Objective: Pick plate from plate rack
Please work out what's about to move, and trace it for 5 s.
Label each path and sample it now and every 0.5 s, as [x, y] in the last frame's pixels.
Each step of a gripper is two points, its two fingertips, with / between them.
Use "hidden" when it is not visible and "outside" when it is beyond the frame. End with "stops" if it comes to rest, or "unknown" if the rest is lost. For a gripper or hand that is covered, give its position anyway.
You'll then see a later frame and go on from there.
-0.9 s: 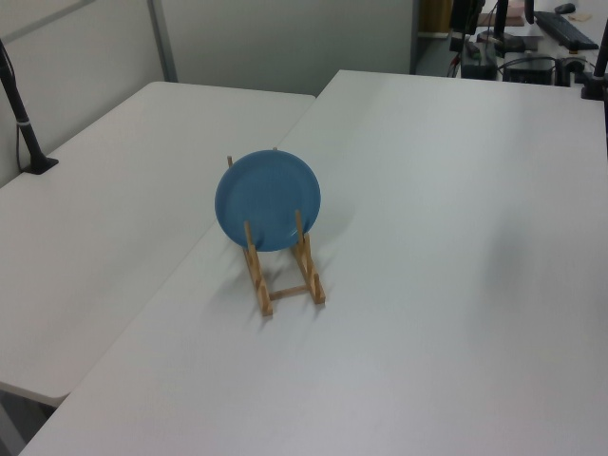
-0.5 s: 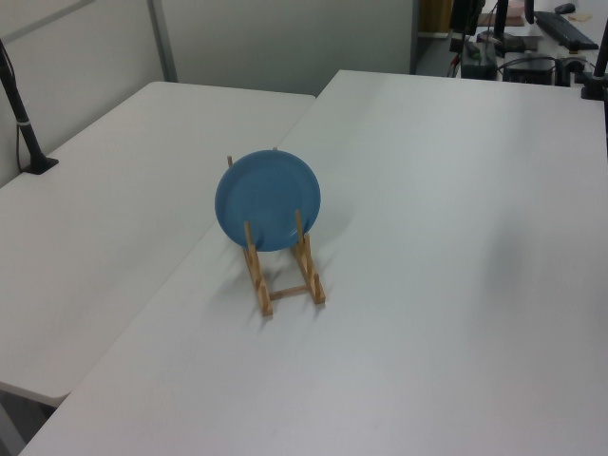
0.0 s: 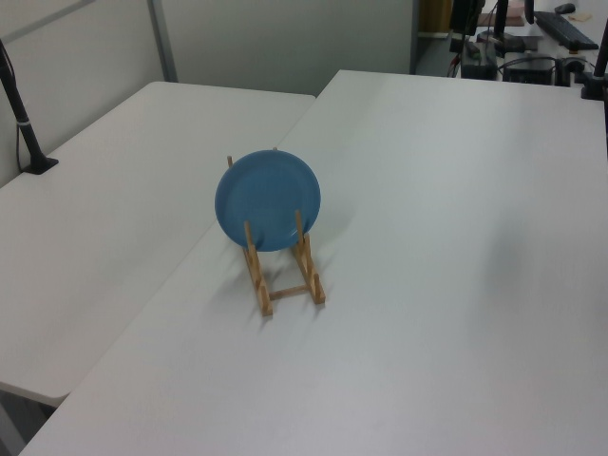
gripper: [468, 35]/[455, 52] [468, 35]/[455, 52] [468, 35]/[455, 52] [465, 39]/[460, 57] [441, 46]/[440, 65] [381, 65]/[371, 85] [339, 80]/[324, 105] [315, 119]/[298, 151] [306, 139]/[292, 166] [300, 153]/[291, 171] [296, 164]/[294, 168]

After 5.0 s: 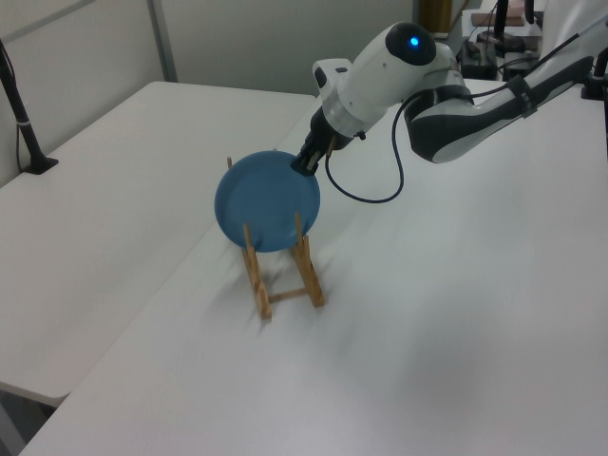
blue plate: [267, 201] [266, 199] [259, 163] [295, 152] [373, 148] [458, 142] [458, 166] [451, 193] [451, 211] stops
gripper: [296, 164]/[294, 168] [295, 163]/[294, 166] [290, 129]/[289, 131] [312, 110]/[311, 112] [401, 107]/[401, 109] [464, 105]/[465, 106] [459, 136]/[459, 136] [455, 165]/[455, 166] [454, 179]/[454, 180] [450, 164]/[450, 177] [457, 95]/[444, 104]

